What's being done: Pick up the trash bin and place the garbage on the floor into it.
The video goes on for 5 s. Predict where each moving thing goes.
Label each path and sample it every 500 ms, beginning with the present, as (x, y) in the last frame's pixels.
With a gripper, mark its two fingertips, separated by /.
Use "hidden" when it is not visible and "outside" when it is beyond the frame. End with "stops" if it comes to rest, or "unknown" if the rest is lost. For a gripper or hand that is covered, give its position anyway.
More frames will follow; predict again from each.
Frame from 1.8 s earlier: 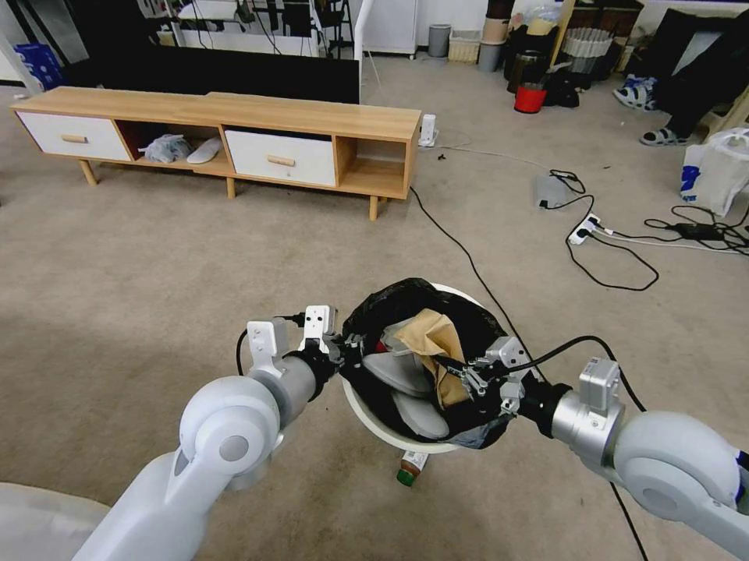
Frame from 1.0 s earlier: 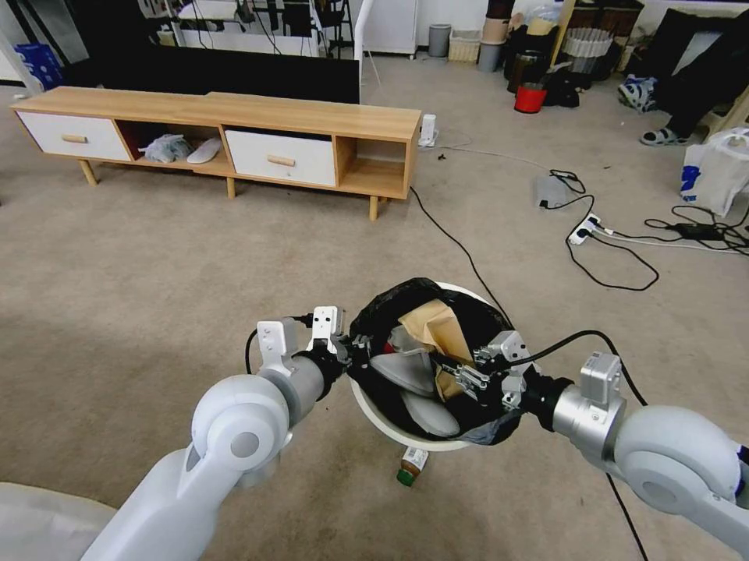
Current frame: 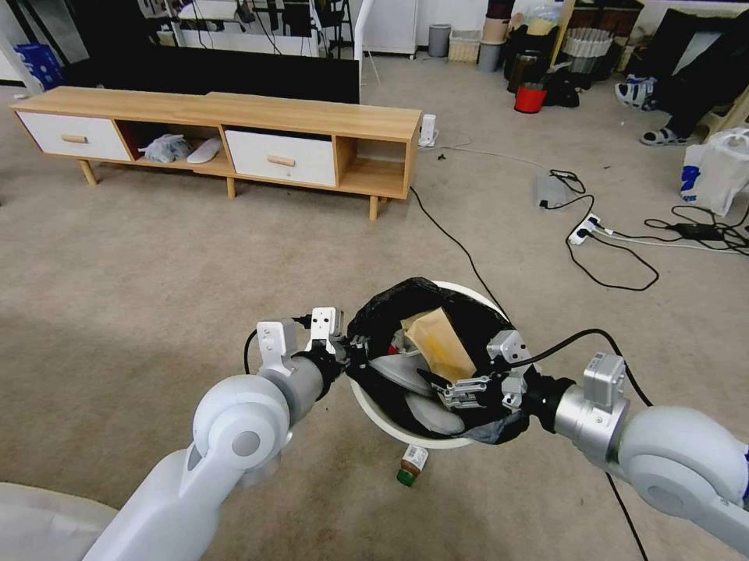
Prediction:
white trash bin with black liner: (434, 363) (425, 364) (413, 368) (394, 375) (346, 381) (289, 375) (260, 359) (240, 349) (234, 341) stops
brown paper bag: (440, 349) (431, 352) (417, 357) (397, 363) (350, 369) (293, 362) (266, 345) (248, 335) (242, 328) stops
robot's left gripper: (369, 332)/(370, 332) (360, 337)/(361, 337) (354, 350)/(355, 350) (335, 362)/(335, 362) (285, 362)/(285, 362) (222, 372)/(223, 372) (186, 355)/(187, 355) (173, 349)/(173, 349) (167, 342)/(168, 342) stops
robot's right gripper: (461, 335)/(422, 371) (463, 323)/(423, 362) (455, 312)/(413, 356) (446, 290)/(401, 342) (464, 268)/(416, 313) (480, 281)/(432, 297) (465, 322)/(420, 315) (406, 373)/(360, 357) (415, 429)/(372, 408) (415, 451)/(375, 427) (445, 456)/(407, 429)

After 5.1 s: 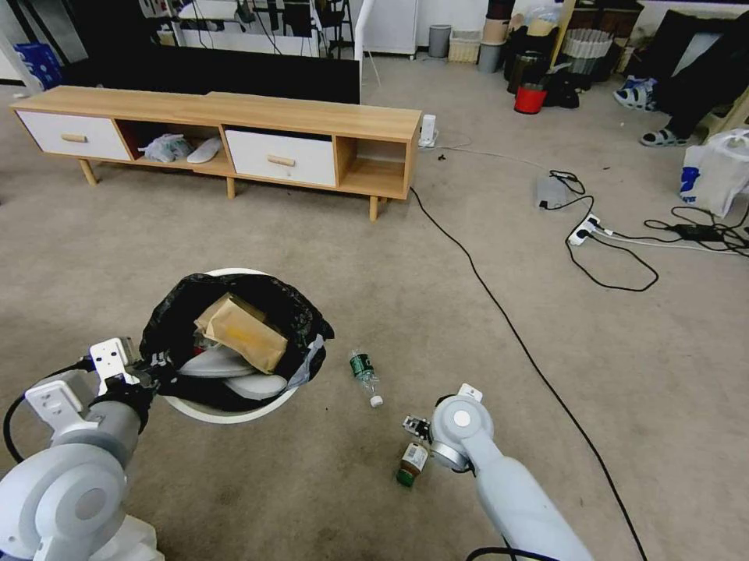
white trash bin with black liner: (234, 345) (236, 349) (238, 351) (240, 352) (241, 354) (243, 355) (246, 357) (252, 360) (260, 363) (268, 366) (280, 371)
brown paper bag: (242, 332) (245, 335) (246, 337) (247, 338) (248, 340) (250, 341) (253, 343) (258, 347) (265, 350) (272, 353) (283, 358)
clear bottle with green cap: (415, 456) (415, 456) (415, 456) (417, 457) (418, 460) (420, 460) (421, 459) (422, 458) (424, 457) (426, 456) (437, 449)
robot's left gripper: (168, 345)/(168, 345) (169, 347)/(169, 347) (170, 349)/(170, 349) (172, 351)/(172, 351) (173, 352)/(173, 352) (175, 354)/(176, 353) (180, 356)/(181, 356) (188, 357)/(189, 357) (193, 358)/(193, 358) (199, 360)/(199, 360) (209, 363)/(210, 363)
robot's right gripper: (450, 455)/(411, 429) (447, 456)/(410, 431) (450, 461)/(413, 436) (453, 459)/(416, 435) (442, 455)/(420, 441) (433, 450)/(426, 445) (435, 450)/(428, 446) (436, 448)/(429, 444) (438, 449)/(431, 445) (440, 449)/(432, 444) (443, 438)/(436, 434)

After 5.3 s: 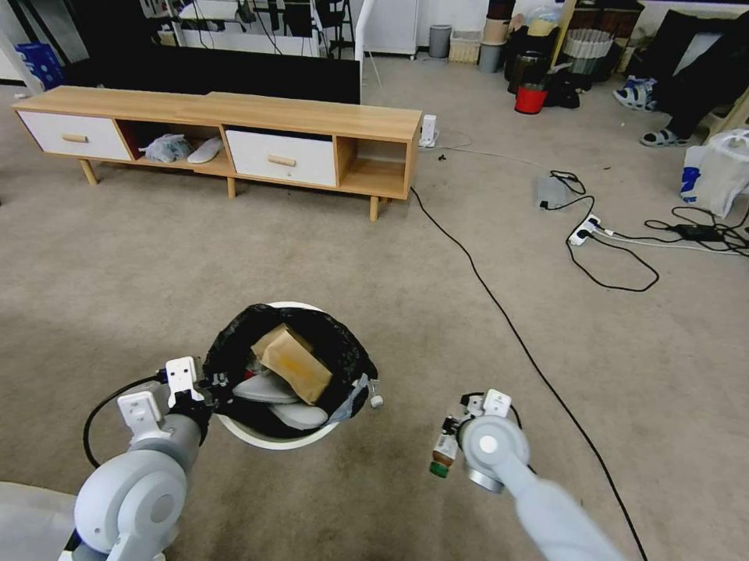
white trash bin with black liner: (289, 375) (312, 381) (322, 388) (339, 395) (353, 398) (363, 393) (372, 381) (384, 369) (394, 358) (399, 350) (399, 346)
brown paper bag: (293, 362) (315, 370) (326, 377) (342, 385) (356, 391) (365, 386) (374, 375) (385, 365) (399, 356) (402, 350) (401, 345)
clear bottle with green cap: (448, 442) (489, 423) (507, 378) (514, 319) (497, 273) (468, 265) (442, 279) (429, 297) (424, 310) (423, 319) (423, 324)
robot's left gripper: (227, 367)/(228, 367) (250, 370)/(250, 369) (259, 374)/(260, 374) (282, 380)/(283, 380) (291, 381)/(292, 381) (300, 373)/(301, 373) (312, 360)/(313, 360) (320, 351)/(320, 351) (338, 340)/(339, 340) (342, 332)/(342, 332) (335, 327)/(336, 327)
robot's right gripper: (462, 429)/(455, 426) (499, 411)/(491, 408) (519, 366)/(510, 364) (529, 304)/(519, 304) (509, 258)/(499, 261) (470, 258)/(460, 264) (448, 279)/(439, 287) (440, 290)/(432, 298) (436, 307)/(428, 315) (433, 318)/(426, 326) (434, 326)/(427, 334)

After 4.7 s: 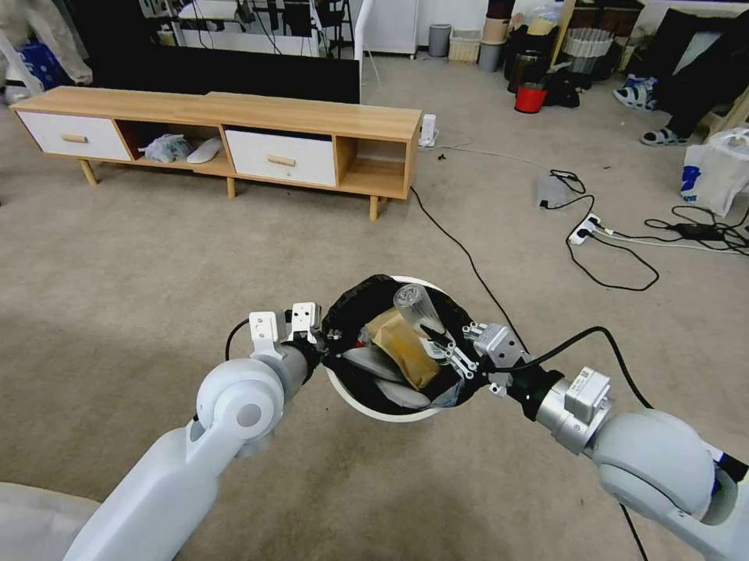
white trash bin with black liner: (400, 347) (399, 345) (398, 344) (396, 344) (396, 348) (396, 345) (394, 345) (373, 353) (347, 363) (313, 377) (284, 376)
brown paper bag: (403, 347) (400, 344) (398, 340) (397, 340) (399, 344) (398, 340) (396, 339) (373, 345) (345, 354) (311, 364) (285, 361)
clear bottle with green cap: (423, 323) (423, 325) (423, 328) (423, 328) (422, 324) (410, 356) (407, 363) (386, 369) (360, 376) (329, 387) (302, 384)
robot's left gripper: (340, 329)/(341, 329) (333, 326)/(333, 326) (334, 323)/(335, 323) (335, 326)/(336, 326) (336, 332)/(336, 332) (336, 329)/(336, 329) (333, 328)/(333, 328) (319, 339)/(319, 339) (290, 349)/(290, 349) (249, 360)/(249, 360) (215, 364)/(216, 364)
robot's right gripper: (435, 321)/(427, 329) (434, 327)/(427, 334) (435, 331)/(429, 338) (435, 327)/(428, 334) (434, 323)/(426, 331) (443, 314)/(413, 348) (441, 319)/(410, 355) (442, 304)/(409, 342) (451, 274)/(406, 321) (464, 267)/(412, 308) (474, 272)/(419, 304)

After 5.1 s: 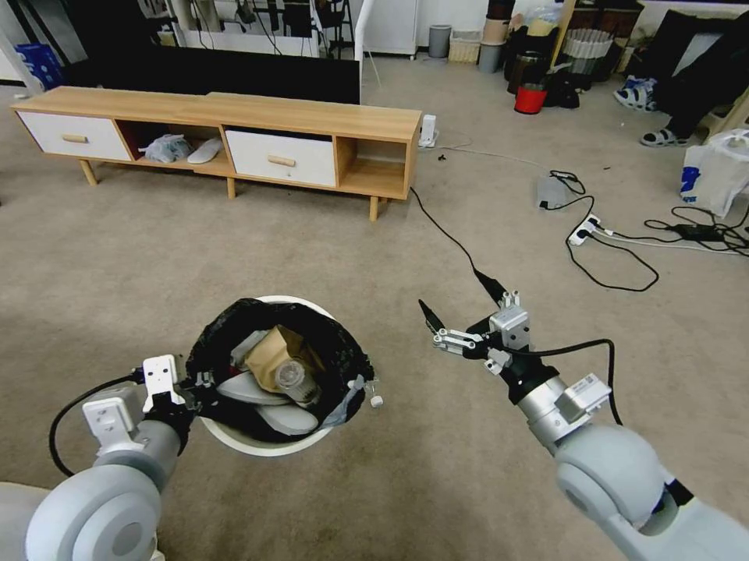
white trash bin with black liner: (279, 375) (257, 362) (241, 354) (233, 361) stops
brown paper bag: (280, 360) (262, 346) (247, 338) (241, 345) stops
clear bottle with green cap: (297, 383) (281, 371) (266, 363) (259, 369) stops
robot's left gripper: (210, 362)/(210, 362) (194, 350)/(194, 350) (168, 346)/(169, 346) (165, 352)/(165, 352) stops
robot's right gripper: (478, 276)/(423, 305) (500, 289)/(444, 314) (518, 295)/(460, 315) (516, 299)/(459, 320) (507, 302)/(450, 323) (506, 302)/(449, 322) (503, 308)/(446, 327) stops

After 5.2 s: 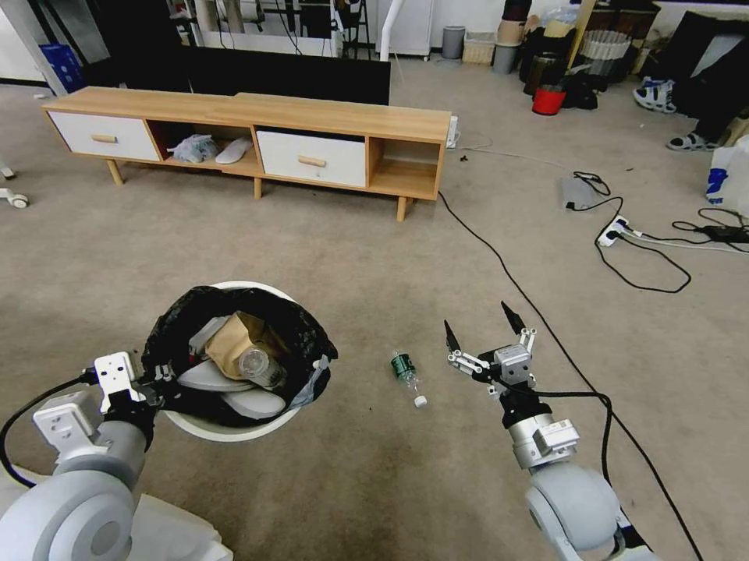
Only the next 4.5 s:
white trash bin with black liner: (238, 361) (238, 361) (238, 361) (238, 361) (239, 361) (239, 361) (247, 363) (261, 366) (274, 368) (278, 367)
brown paper bag: (243, 346) (243, 346) (243, 346) (243, 346) (243, 346) (243, 346) (251, 348) (264, 352) (277, 355) (281, 354)
clear bottle with green cap: (262, 369) (262, 369) (262, 369) (262, 369) (262, 369) (262, 369) (269, 371) (281, 374) (293, 377) (297, 377)
robot's left gripper: (167, 354)/(168, 354) (167, 355)/(168, 355) (168, 354)/(168, 354) (168, 354)/(169, 354) (169, 355)/(170, 354) (170, 355)/(170, 355) (171, 361)/(172, 361) (208, 362)/(209, 362) (214, 362)/(215, 362) (214, 360)/(215, 360)
robot's right gripper: (503, 308)/(447, 326) (502, 311)/(446, 327) (501, 312)/(445, 328) (500, 312)/(445, 328) (500, 313)/(444, 329) (498, 314)/(443, 330) (484, 329)/(434, 346) (481, 373)/(435, 381) (459, 422)/(415, 421) (444, 456)/(400, 453)

